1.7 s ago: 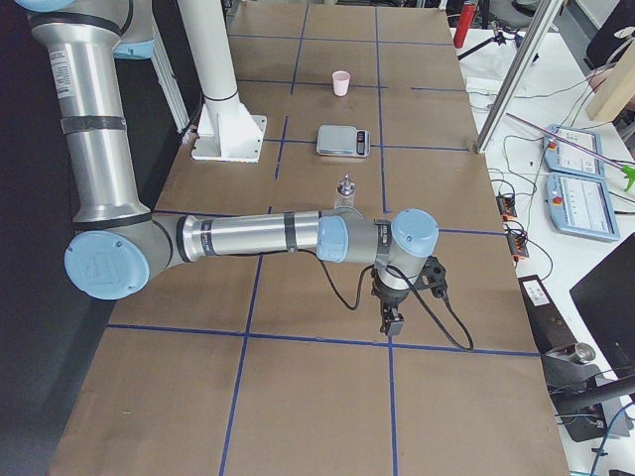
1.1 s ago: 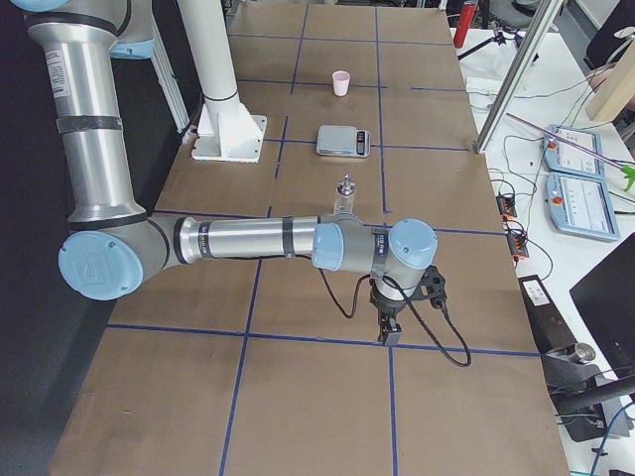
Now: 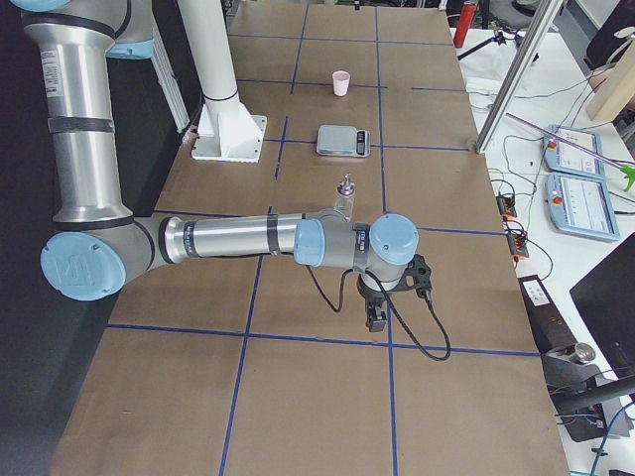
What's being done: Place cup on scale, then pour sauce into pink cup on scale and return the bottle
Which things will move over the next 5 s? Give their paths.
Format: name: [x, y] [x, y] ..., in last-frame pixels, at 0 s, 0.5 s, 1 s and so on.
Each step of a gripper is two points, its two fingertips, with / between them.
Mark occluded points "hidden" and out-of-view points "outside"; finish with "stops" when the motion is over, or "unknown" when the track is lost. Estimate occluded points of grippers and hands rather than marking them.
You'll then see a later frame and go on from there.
pink cup: [340, 83] [340, 83] [340, 83] [340, 83] [339, 83] [339, 83] [338, 92] [338, 107] [337, 123] hidden hidden
robot's left gripper: [360, 10]/[356, 15] [348, 43]/[345, 48] [340, 65]/[339, 70] [339, 70]/[339, 77] [338, 74]/[338, 81] [336, 82]/[336, 85] [344, 87]/[344, 87] [341, 111]/[341, 111] [334, 126]/[335, 126] stops
robot's right gripper: [364, 288]/[370, 323] [359, 277]/[365, 312] [358, 272]/[365, 305] [358, 269]/[365, 303] [357, 266]/[363, 300] [357, 266]/[363, 300] [358, 262]/[364, 295] [356, 226]/[360, 258] [351, 197]/[356, 227] [348, 178]/[354, 207] [343, 160]/[348, 188]

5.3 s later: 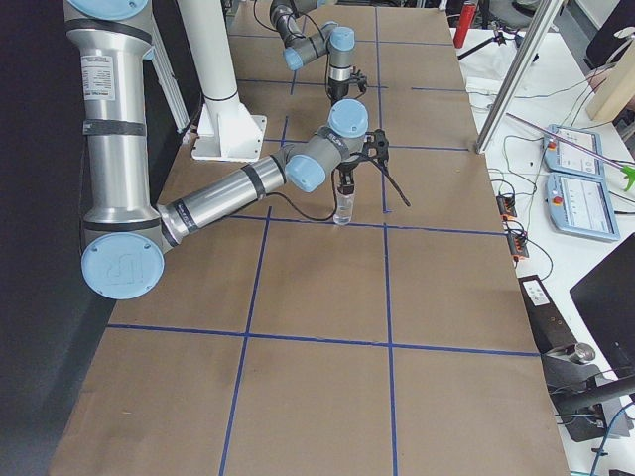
robot's left gripper: [334, 127]/[335, 128] [345, 111]/[347, 116] [373, 70]/[375, 75] [393, 34]/[392, 42] [396, 25]/[394, 33] [398, 21]/[395, 30] [399, 19]/[396, 28] stops
robot's right gripper: [341, 161]/[345, 189] [332, 168]/[338, 194] [319, 175]/[324, 198] [320, 180]/[321, 201] [327, 184]/[328, 203] [328, 192]/[329, 210] [328, 191]/[330, 210] [329, 198]/[333, 218] [332, 196]/[336, 215] [335, 193]/[338, 213] [340, 191]/[344, 210]

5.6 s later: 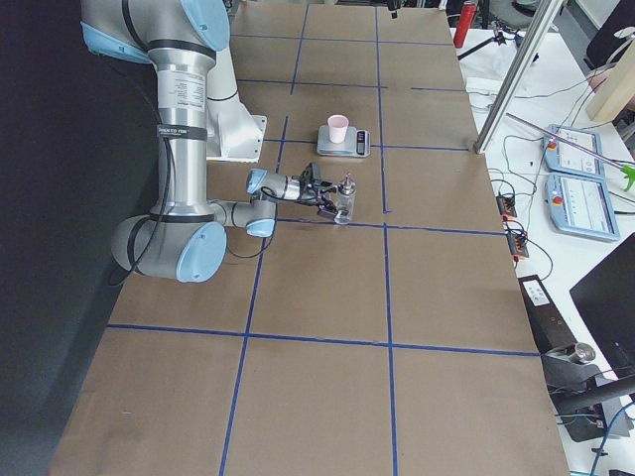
clear glass sauce bottle with metal spout: [345, 201] [345, 199] [345, 197] [344, 184] [344, 170] [344, 159] [347, 150] [348, 145] [349, 141] stops
robot's right gripper: [344, 193]/[347, 213] [349, 197]/[352, 215] [351, 195]/[354, 209] [347, 181]/[351, 195] [349, 162]/[354, 176] [349, 156]/[354, 169] [351, 150]/[356, 160] [353, 147]/[360, 153] [354, 145]/[361, 146] stops

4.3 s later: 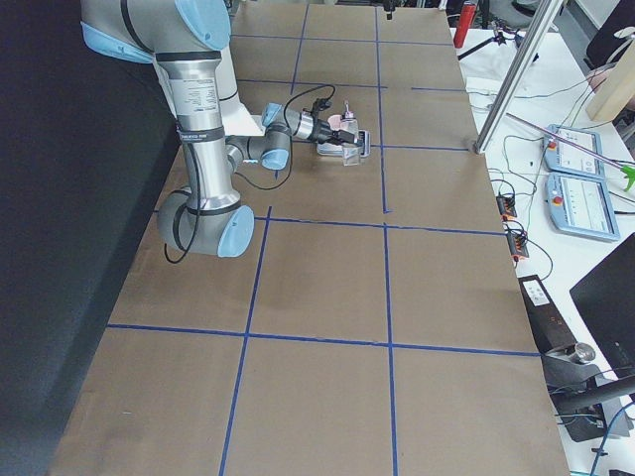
robot's right gripper: [354, 146]/[362, 145] [355, 149]/[363, 143] [352, 148]/[360, 138] [351, 149]/[358, 137] [353, 146]/[359, 133] [354, 147]/[361, 132] [356, 145]/[361, 130] [356, 145]/[362, 129] [356, 146]/[362, 130] [355, 146]/[360, 134] [350, 144]/[355, 139]

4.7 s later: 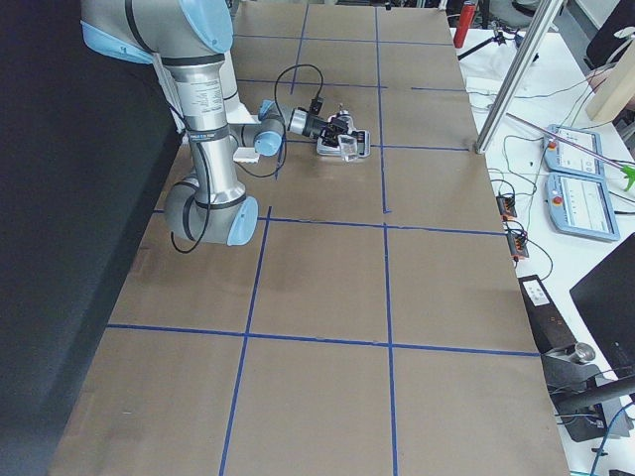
clear glass sauce bottle with metal spout: [346, 137] [343, 142] [341, 148] [339, 155] [340, 168] [342, 179] [344, 187] [344, 190] [344, 193] stops
robot's left gripper: [391, 5]/[387, 14] [392, 5]/[387, 13] [392, 4]/[388, 12] [392, 4]/[388, 12] [393, 2]/[388, 10] outside/[389, 8] outside/[389, 7] outside/[389, 7] outside/[390, 6] stops
robot's right gripper: [353, 146]/[358, 136] [349, 141]/[353, 141] [346, 136]/[348, 146] [346, 155]/[347, 167] [348, 171]/[348, 185] [353, 182]/[352, 196] [354, 187]/[352, 201] [353, 192]/[352, 205] stops

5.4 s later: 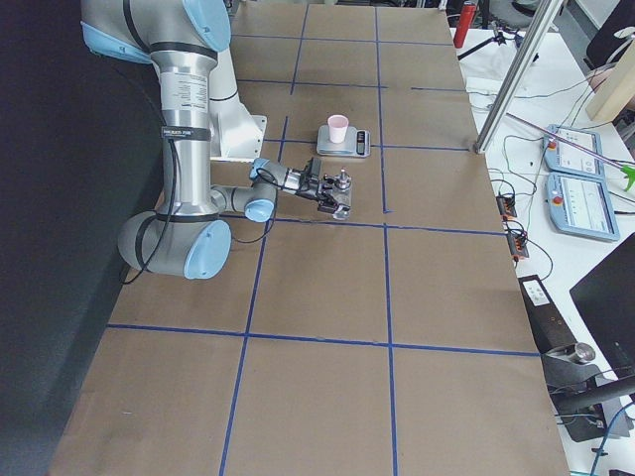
robot's right gripper: [351, 195]/[350, 209] [349, 196]/[348, 209] [345, 192]/[344, 211] [338, 191]/[337, 210] [327, 192]/[327, 211] [313, 202]/[314, 222] [307, 225]/[308, 247] [314, 238]/[315, 263] [334, 254]/[334, 279] [363, 258]/[364, 283] [395, 257]/[398, 282]

